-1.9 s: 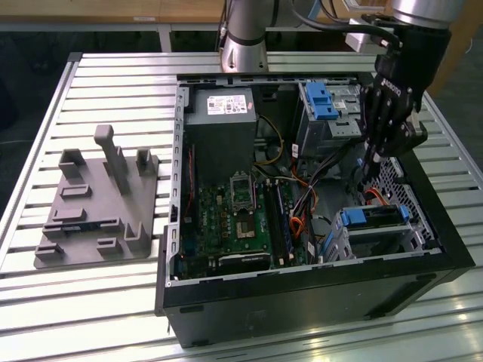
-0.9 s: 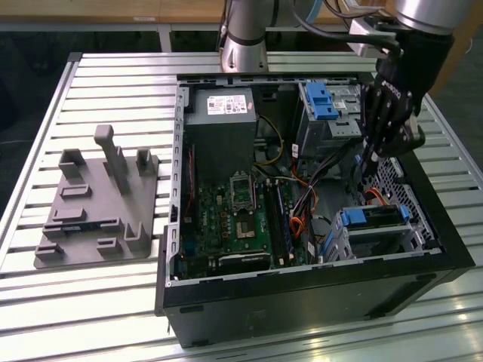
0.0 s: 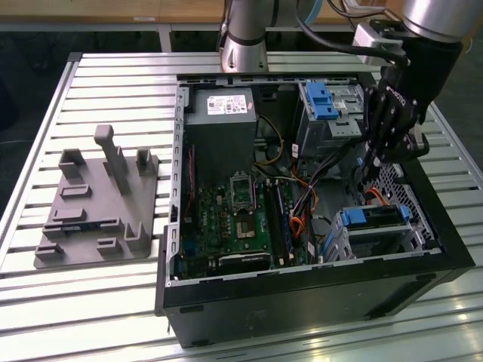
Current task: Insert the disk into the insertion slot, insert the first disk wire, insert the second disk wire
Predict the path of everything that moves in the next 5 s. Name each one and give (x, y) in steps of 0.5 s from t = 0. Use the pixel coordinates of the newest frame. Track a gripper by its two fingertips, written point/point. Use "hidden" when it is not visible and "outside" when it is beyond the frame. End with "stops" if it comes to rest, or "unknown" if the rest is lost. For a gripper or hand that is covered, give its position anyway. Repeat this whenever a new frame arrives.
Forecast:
gripper: (367, 161)/(369, 163) (369, 162)/(370, 164) (369, 162)/(371, 164) (373, 167)/(375, 169) (374, 167)/(375, 170) (375, 166)/(376, 168) (378, 167)/(380, 169) (383, 173)/(384, 175) (383, 174)/(385, 176) (381, 171)/(383, 173) (381, 171)/(383, 173)

